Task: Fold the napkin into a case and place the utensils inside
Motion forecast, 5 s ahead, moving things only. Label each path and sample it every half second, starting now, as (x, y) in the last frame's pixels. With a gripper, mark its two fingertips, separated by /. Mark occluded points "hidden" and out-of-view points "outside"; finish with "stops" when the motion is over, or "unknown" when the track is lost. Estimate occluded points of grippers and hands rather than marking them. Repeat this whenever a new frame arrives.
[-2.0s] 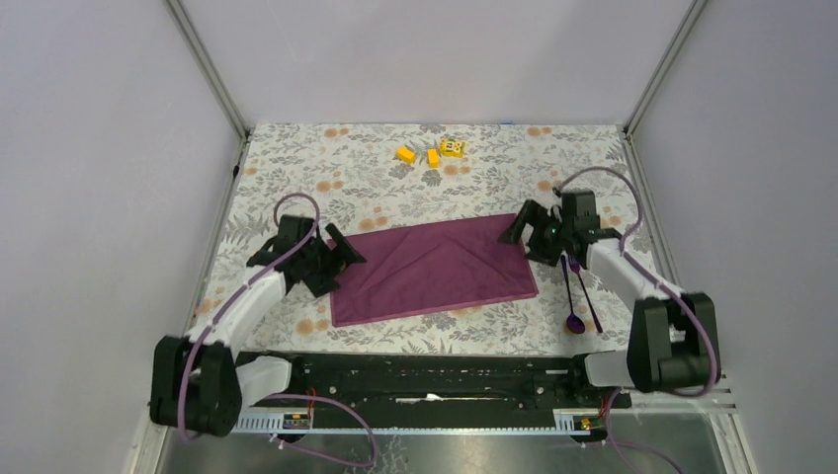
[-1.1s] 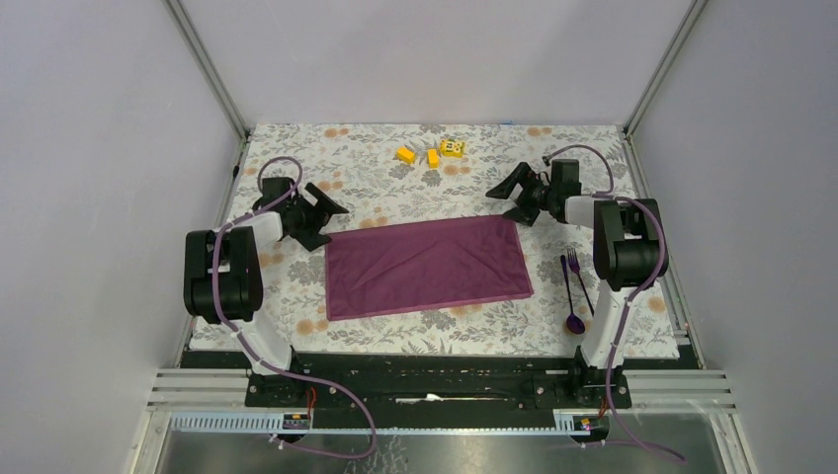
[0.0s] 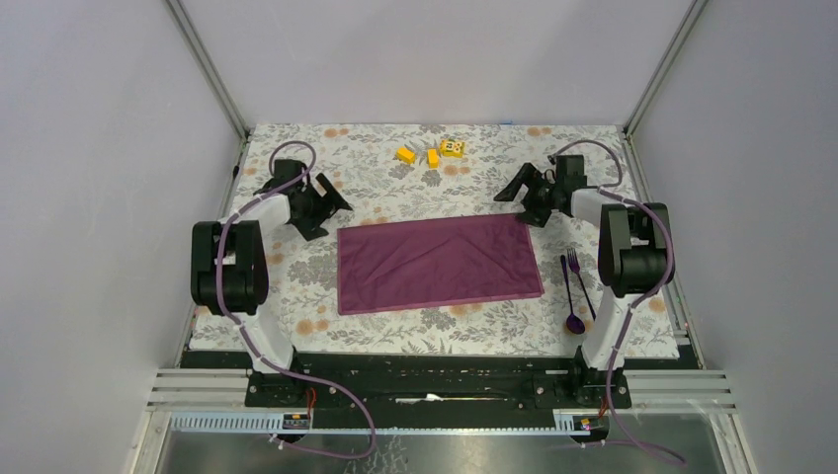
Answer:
robot's left gripper: (329, 231)/(352, 209) (384, 264)/(410, 247) (371, 269)/(397, 252) (374, 295)/(401, 280) (362, 295)/(391, 280) (345, 303)/(376, 287) (366, 270)/(395, 257) (371, 267)/(399, 258) stops
robot's right gripper: (494, 199)/(515, 217) (468, 241)/(487, 257) (492, 249)/(510, 267) (490, 270)/(511, 288) (500, 263)/(525, 278) (517, 272)/(547, 288) (516, 244)/(548, 255) (521, 255)/(545, 259) (518, 258)/(538, 260) (525, 257)/(525, 257) (547, 251)/(547, 251)

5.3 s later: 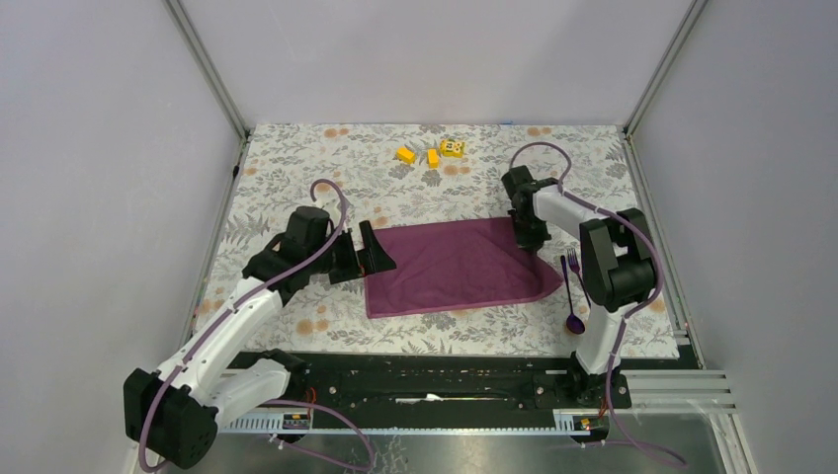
purple cloth napkin: (454, 267) (425, 271) (416, 271) (413, 273) (411, 273) (408, 272) stops
robot's left gripper: (365, 272)/(394, 264) (357, 270)/(387, 261) (348, 265)/(378, 255) (343, 266)/(374, 255) (344, 266)/(375, 255) (344, 267)/(375, 256) (344, 267)/(375, 256) (344, 267)/(375, 256) (344, 267)/(375, 256) (344, 269)/(374, 257) (347, 288)/(375, 275)
robot's right gripper: (532, 252)/(532, 252) (436, 255)/(436, 255) (399, 264)/(399, 264) (386, 267)/(386, 267) (382, 272)/(382, 272) (379, 268)/(379, 268) (379, 268)/(379, 268) (378, 268)/(378, 268) (377, 266)/(377, 266) (358, 254)/(376, 256) (443, 267)/(460, 272)

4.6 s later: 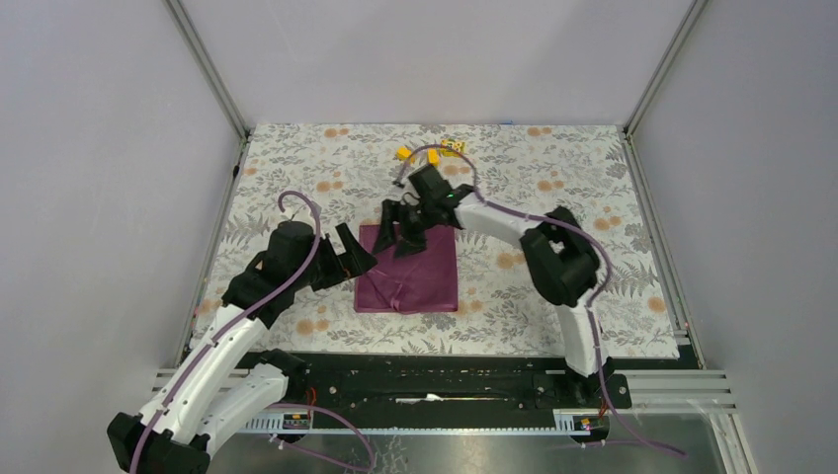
purple cloth napkin: (406, 268) (406, 268) (406, 268) (406, 268) (406, 268) (407, 267) (413, 256) (418, 245) (416, 241) (418, 243) (437, 257)
robot's left gripper: (344, 272)/(374, 260) (345, 288)/(372, 276) (361, 286)/(394, 275) (386, 289)/(417, 293) (367, 287)/(387, 289) (329, 286)/(357, 277) (339, 274)/(364, 262) (346, 259)/(371, 245) (348, 219)/(373, 201) (357, 225)/(371, 216) (384, 278)/(392, 272)
robot's right gripper: (374, 252)/(393, 256) (449, 285)/(466, 290) (447, 295)/(460, 299) (447, 293)/(461, 298) (446, 293)/(460, 298) (445, 293)/(458, 298) (453, 299)/(453, 300) (473, 251)/(474, 251) (460, 229)/(489, 226) (450, 262)/(474, 263) (451, 269)/(475, 271)

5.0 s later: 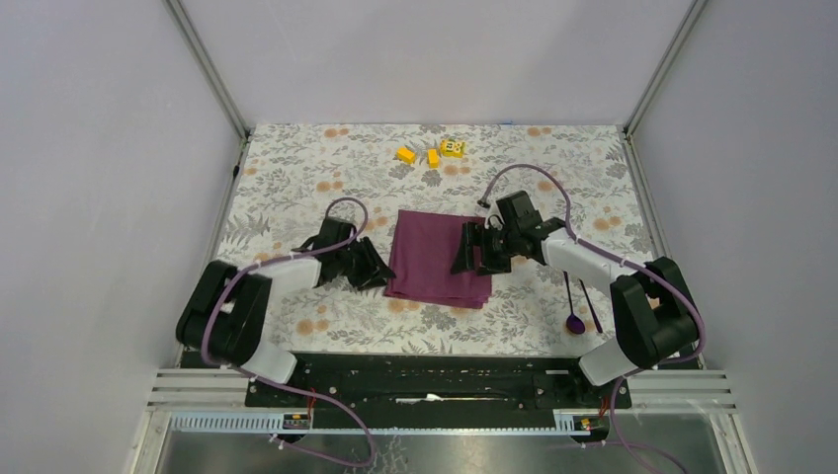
robot's left gripper: (383, 281)/(393, 274) (389, 300)/(398, 295) (390, 292)/(400, 288) (394, 291)/(397, 290) (392, 296)/(392, 296) (391, 296)/(391, 296) (390, 293)/(390, 293) (386, 295)/(386, 295) (385, 296)/(385, 296) (384, 298)/(385, 297) (388, 288)/(393, 286)
robot's right gripper: (452, 271)/(476, 273) (475, 278)/(495, 285) (477, 283)/(496, 291) (482, 285)/(499, 293) (482, 289)/(495, 295) (484, 292)/(488, 295) (487, 292)/(487, 292) (482, 297)/(482, 297) (482, 299)/(482, 299) (481, 294)/(491, 298) (467, 286)/(481, 292)

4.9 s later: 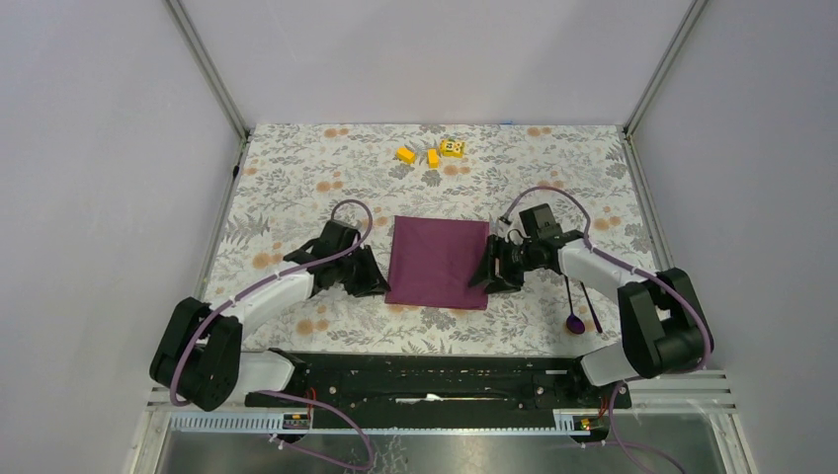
robot's left gripper: (384, 290)/(389, 288) (391, 297)/(393, 296) (390, 296)/(393, 296) (390, 296)/(391, 296) (388, 295)/(388, 295) (384, 297)/(386, 296) (395, 271)/(401, 269) (383, 281)/(387, 278) (377, 285)/(381, 283) (369, 277)/(380, 272) (370, 293)/(379, 288)
robot's right gripper: (469, 285)/(483, 291) (464, 294)/(479, 302) (393, 237)/(411, 242) (377, 236)/(393, 245) (371, 223)/(386, 231) (385, 189)/(400, 199) (426, 191)/(441, 203) (451, 206)/(461, 221) (461, 189)/(475, 203) (454, 210)/(474, 220) (452, 283)/(464, 288)

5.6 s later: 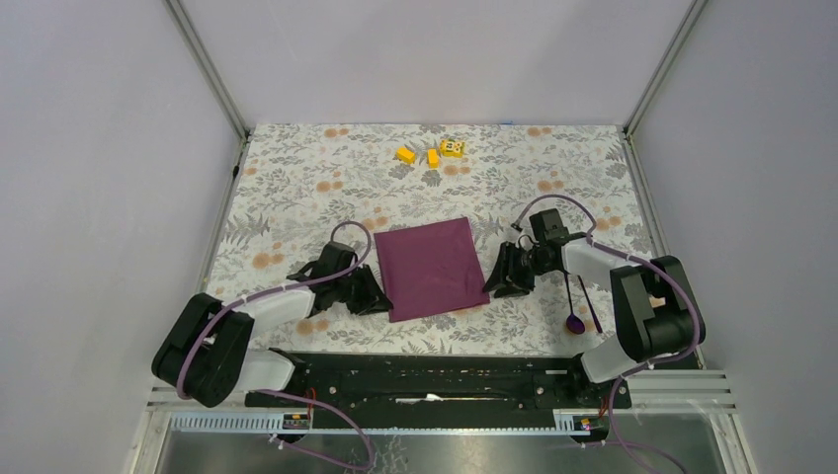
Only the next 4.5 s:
robot's right gripper: (484, 290)/(494, 295) (488, 292)/(495, 295) (487, 292)/(491, 294) (488, 294)/(488, 294) (481, 289)/(481, 289) (438, 273)/(438, 273) (389, 242)/(389, 242) (383, 237)/(383, 237) (379, 234)/(379, 235) (374, 229)/(381, 233)

